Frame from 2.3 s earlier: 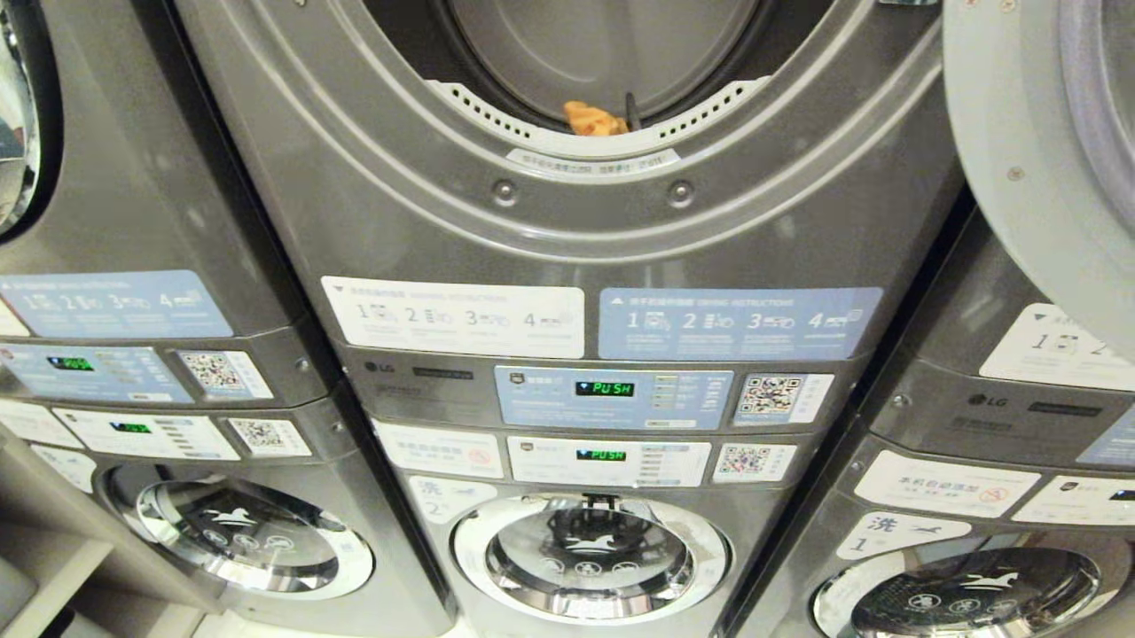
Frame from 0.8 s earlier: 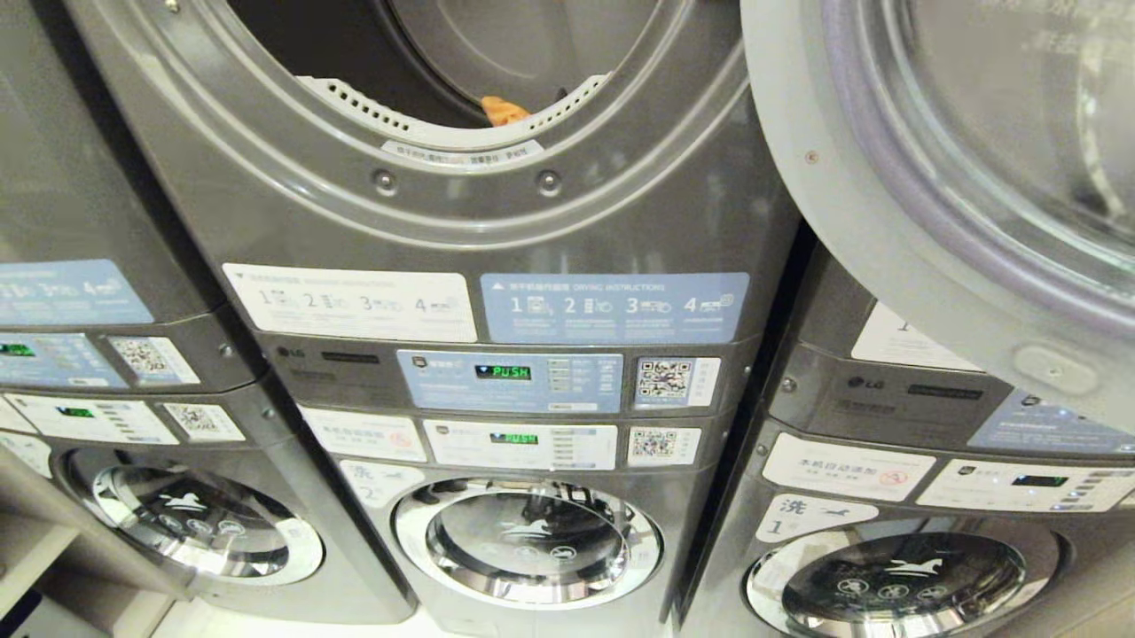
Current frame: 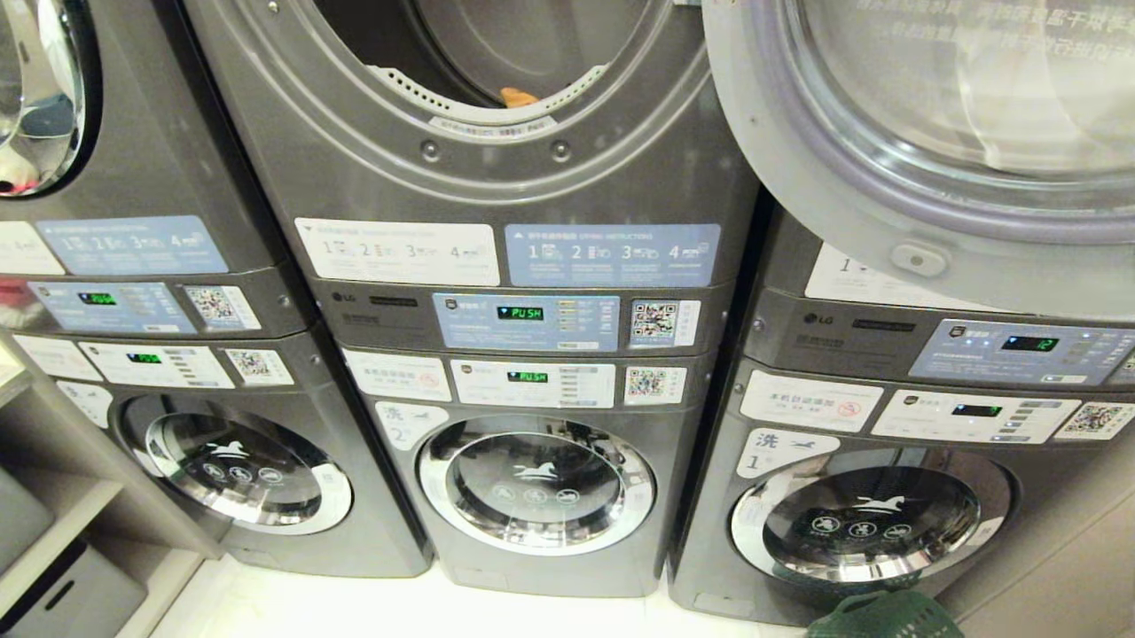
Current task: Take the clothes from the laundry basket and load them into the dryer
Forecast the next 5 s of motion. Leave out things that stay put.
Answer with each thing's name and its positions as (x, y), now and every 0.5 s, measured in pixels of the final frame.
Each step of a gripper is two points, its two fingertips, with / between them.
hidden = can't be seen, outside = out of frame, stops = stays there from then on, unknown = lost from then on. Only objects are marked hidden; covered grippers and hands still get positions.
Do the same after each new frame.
round glass dryer door: (940, 128) (940, 128) (940, 128) (940, 128) (940, 128) (940, 128) (940, 128) (940, 128) (940, 134) (940, 149) (940, 168)

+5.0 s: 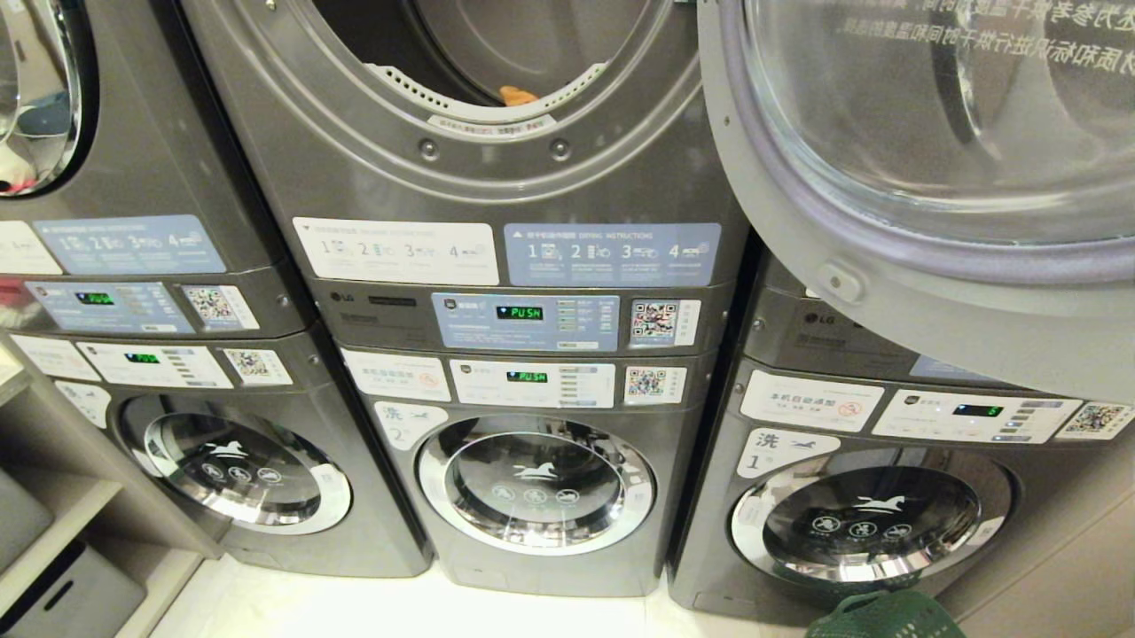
round glass dryer door: (940, 168) (940, 172) (940, 172) (940, 172) (939, 184) (935, 199) (924, 210) (911, 220) (897, 229) (734, 199) (547, 162)

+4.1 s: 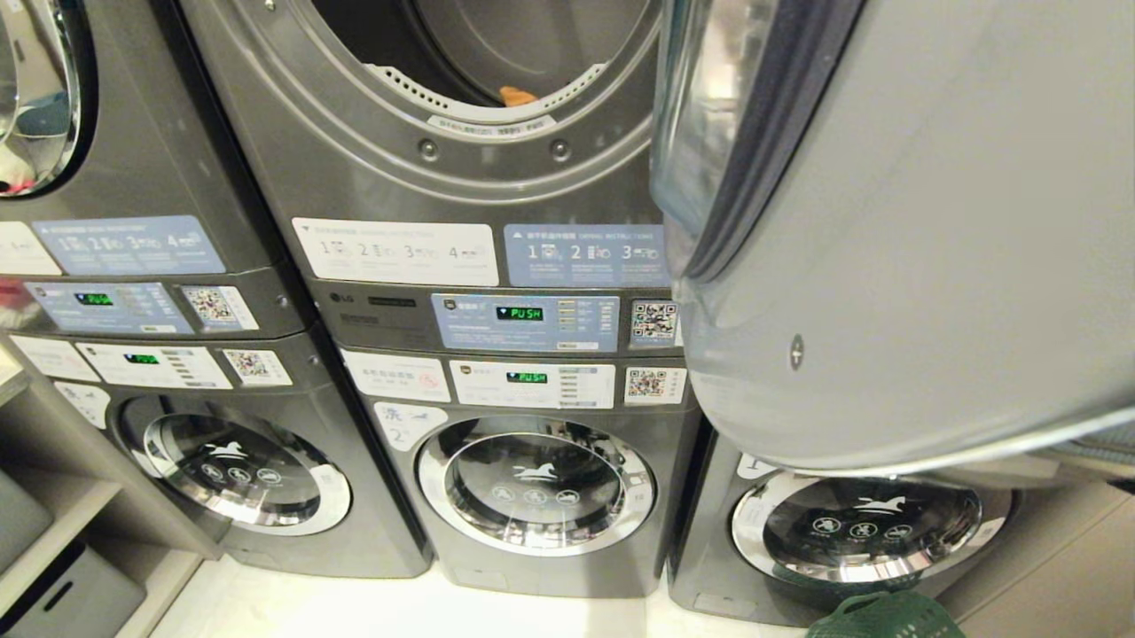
round glass dryer door: (896, 230) (709, 194) (522, 157) (370, 125) (360, 114) (351, 110) (351, 110) (351, 110) (351, 110) (385, 110) (424, 110)
right gripper: outside outside outside (496, 201)/(504, 186) (790, 280)/(797, 265) (1062, 434)/(1069, 418) outside outside outside outside outside

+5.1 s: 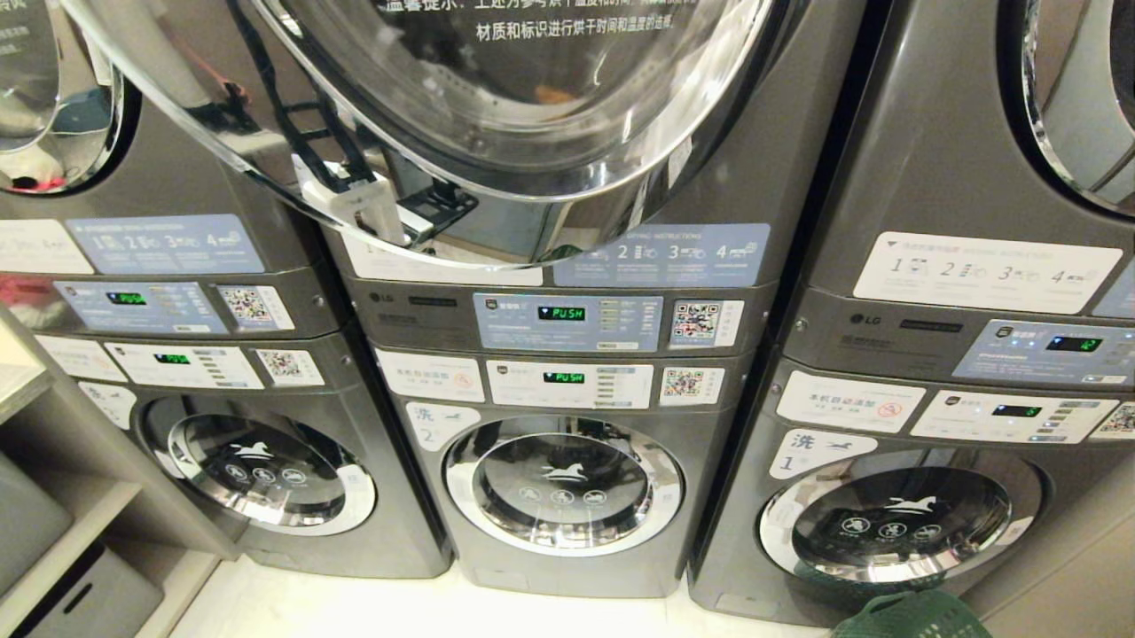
round glass dryer door: (434, 110) (423, 151) (412, 193) (414, 222) (411, 216) (411, 216) (411, 216) (415, 193) (447, 145) (485, 118) (506, 111)

